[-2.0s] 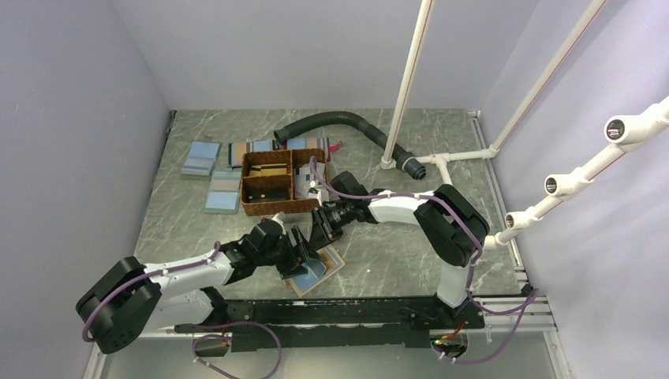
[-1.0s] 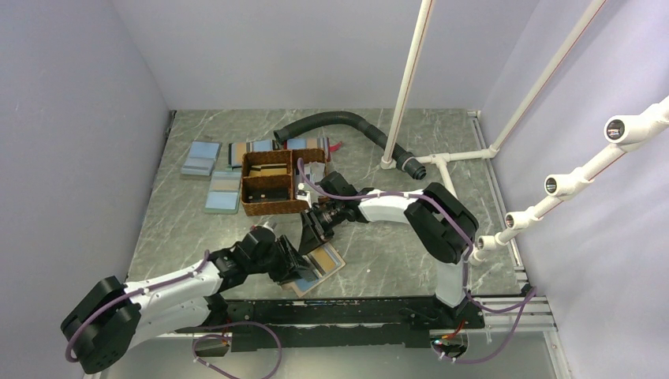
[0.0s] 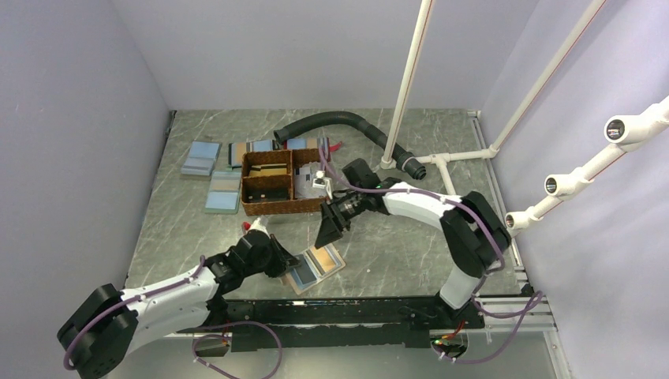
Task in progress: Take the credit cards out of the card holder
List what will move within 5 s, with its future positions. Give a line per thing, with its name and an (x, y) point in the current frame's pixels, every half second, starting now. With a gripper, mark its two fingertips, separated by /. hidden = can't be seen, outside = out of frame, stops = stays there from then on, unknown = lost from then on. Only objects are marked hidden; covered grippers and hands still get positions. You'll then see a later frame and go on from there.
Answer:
tan card holder with blue sleeves: (315, 269) (316, 260) (316, 258) (317, 259) (317, 259) (315, 255) (312, 248) (311, 244) (310, 242) (309, 245) (300, 258)
black credit card: (305, 271) (308, 260) (309, 257) (309, 255) (308, 255) (308, 252) (309, 243) (311, 239) (310, 237) (311, 240) (319, 238)
gold credit card: (323, 260) (325, 251) (325, 250) (326, 251) (326, 251) (326, 249) (325, 245) (324, 241) (323, 239) (322, 242) (311, 249)
left gripper: (299, 261)/(295, 266) (302, 249)/(297, 256) (307, 249)/(302, 257) (306, 251)/(299, 257) (304, 253)/(298, 258) (301, 251)/(299, 255) (301, 245)/(299, 248) (303, 242)/(301, 245) (302, 240)/(300, 243) (305, 243)/(303, 246) (299, 249)/(296, 252)
right gripper: (316, 247)/(322, 245) (323, 251)/(330, 249) (319, 255)/(327, 253) (318, 253)/(325, 251) (318, 252)/(324, 250) (317, 249)/(323, 248) (316, 244)/(323, 244) (316, 239)/(322, 240) (317, 235)/(321, 238) (320, 237)/(324, 239) (326, 235)/(330, 237)

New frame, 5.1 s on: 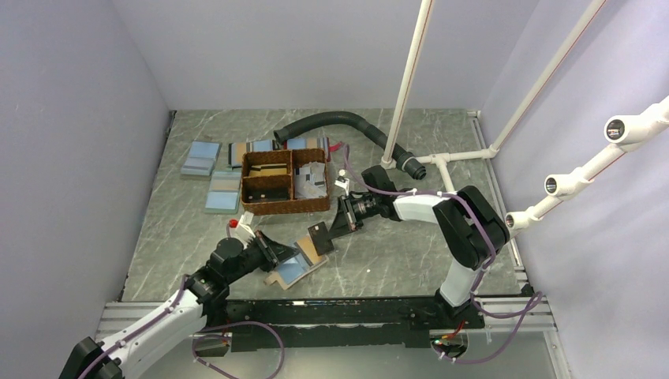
tan card holder with blue sleeves: (298, 262) (299, 262) (298, 263) (289, 264) (281, 264) (277, 263) (274, 263) (272, 262) (269, 262) (272, 262) (277, 262)
black credit card: (321, 238) (316, 219) (304, 183) (291, 162) (287, 159) (287, 153) (288, 144) (282, 149) (270, 166) (267, 173) (268, 176)
gold credit card: (307, 251) (306, 254) (306, 254) (297, 256) (290, 257) (287, 256) (284, 256) (281, 255) (280, 255) (283, 255) (288, 255)
left gripper: (297, 250)/(294, 254) (292, 259)/(289, 263) (290, 260)/(286, 263) (280, 259)/(277, 263) (275, 257)/(271, 262) (272, 257)/(268, 262) (269, 257)/(265, 262) (267, 256)/(262, 262) (265, 256)/(260, 262) (269, 255)/(263, 261) (274, 253)/(268, 261)
right gripper: (328, 235)/(331, 237) (323, 215)/(327, 217) (309, 178)/(313, 180) (296, 158)/(300, 161) (292, 156)/(296, 159) (293, 150)/(297, 153) (295, 140)/(298, 144) (290, 145)/(293, 149) (279, 162)/(283, 165) (280, 174)/(285, 177) (286, 185)/(291, 187)

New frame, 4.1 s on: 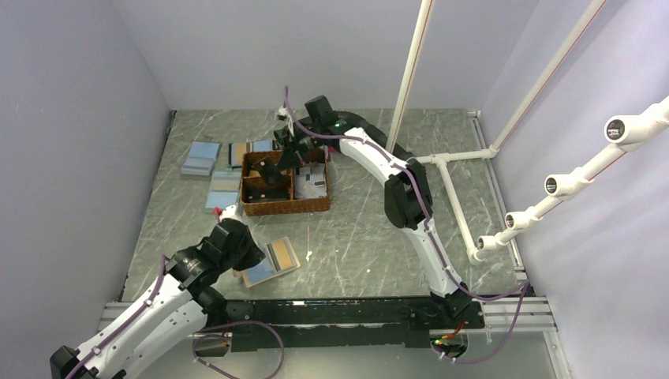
tan card holder with blue sleeves: (269, 262) (274, 262) (279, 262) (284, 262) (289, 262) (294, 262) (299, 262) (304, 262) stops
black credit card: (267, 171) (267, 174) (268, 177) (269, 180) (270, 183) (271, 186) (271, 189) (272, 193) stops
gold credit card: (279, 255) (284, 255) (289, 255) (294, 255) (299, 254) (304, 254) (309, 254) (313, 254) stops
left gripper: (264, 255)/(259, 262) (270, 254)/(264, 261) (276, 253)/(270, 260) (282, 252)/(275, 260) (287, 251)/(280, 259) (293, 249)/(285, 258) (299, 248)/(290, 258) (305, 247)/(296, 257) (308, 246)/(299, 257) (308, 251)/(300, 261) (308, 254)/(300, 264)
right gripper: (276, 166)/(280, 170) (282, 177)/(286, 180) (287, 188)/(292, 190) (293, 198)/(298, 200) (299, 209)/(304, 210) (305, 220)/(310, 220) (310, 230)/(316, 230) (316, 241)/(322, 240) (320, 252)/(326, 250) stops

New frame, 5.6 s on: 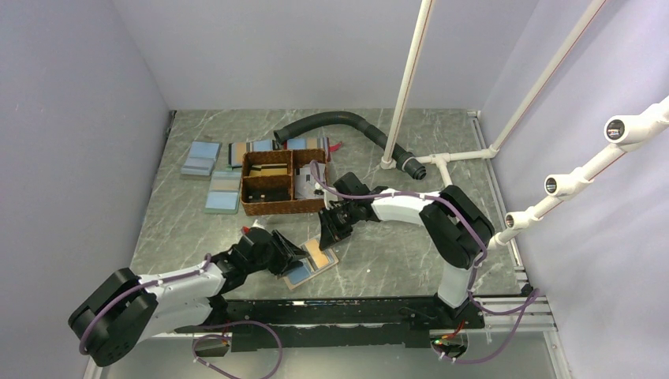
tan card holder with blue sleeves: (308, 263) (308, 263) (307, 263) (307, 263) (303, 262) (294, 262) (291, 262) (301, 257) (308, 253) stops
left gripper: (307, 254)/(300, 264) (310, 253)/(301, 264) (309, 254)/(300, 263) (305, 258)/(301, 263) (301, 257)/(297, 261) (295, 256)/(292, 260) (293, 258)/(290, 262) (304, 255)/(301, 259) stops
right gripper: (320, 249)/(324, 248) (317, 250)/(322, 249) (317, 250)/(321, 249) (317, 250)/(321, 249) (318, 251)/(322, 250) (319, 253)/(324, 252) (327, 249)/(344, 242) (333, 237)/(346, 249) (333, 234)/(339, 256) (332, 237)/(335, 258) (335, 245)/(338, 258)

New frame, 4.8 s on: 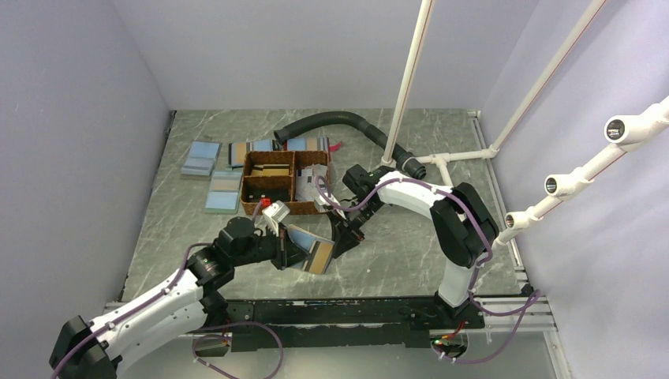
tan card holder with blue sleeves: (307, 250) (317, 255) (321, 258) stops
gold credit card: (319, 257) (309, 252) (291, 220) (268, 169) hidden (271, 168) stops
left gripper: (308, 252)/(306, 257) (300, 249)/(298, 253) (283, 220)/(281, 223) (261, 171)/(260, 175) (254, 149)/(253, 155) (261, 156)/(260, 162) (262, 152)/(259, 169) (267, 179)/(255, 196) (277, 222)/(258, 236) (327, 242)/(316, 256) (347, 250)/(339, 263)
right gripper: (332, 240)/(334, 258) (340, 253)/(343, 260) (344, 259)/(347, 261) (345, 260)/(348, 261) (345, 260)/(348, 261) (345, 260)/(348, 261) (345, 260)/(348, 261) (347, 258)/(351, 259) (351, 246)/(357, 246) (358, 240)/(366, 238) (361, 241)/(369, 238)

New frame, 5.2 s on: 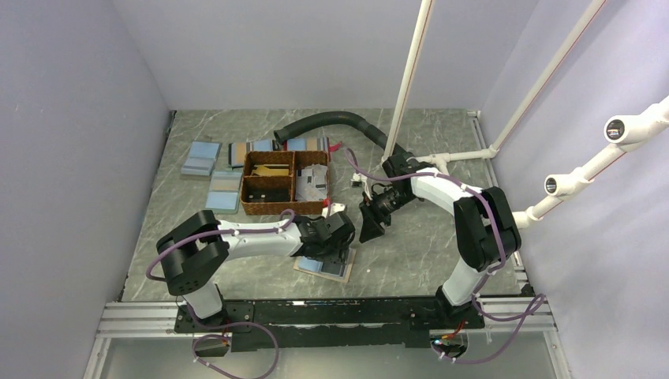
tan card holder with blue sleeves: (324, 261) (321, 260) (311, 259) (310, 261) (311, 263) (311, 266) (311, 266) (311, 266) (311, 266) (311, 260) (307, 249)
dark grey credit card: (334, 262) (332, 260) (320, 257) (317, 259) (317, 261) (317, 264) (312, 265) (310, 265) (302, 264) (305, 256) (307, 246)
left gripper: (348, 251)/(340, 264) (341, 249)/(334, 261) (325, 249)/(315, 259) (319, 251)/(309, 260) (316, 251)/(307, 262) (314, 253)/(306, 264) (311, 256)/(303, 269) (311, 260)/(303, 270) (304, 263)/(299, 270) (303, 258)/(300, 262) (304, 249)/(301, 253)
right gripper: (361, 242)/(369, 239) (360, 244)/(368, 241) (350, 255)/(357, 252) (324, 253)/(332, 251) (317, 249)/(326, 249) (313, 251)/(323, 248) (308, 255)/(317, 251) (301, 252)/(311, 251) (309, 250)/(315, 247) (314, 256)/(321, 254) (316, 244)/(321, 246)

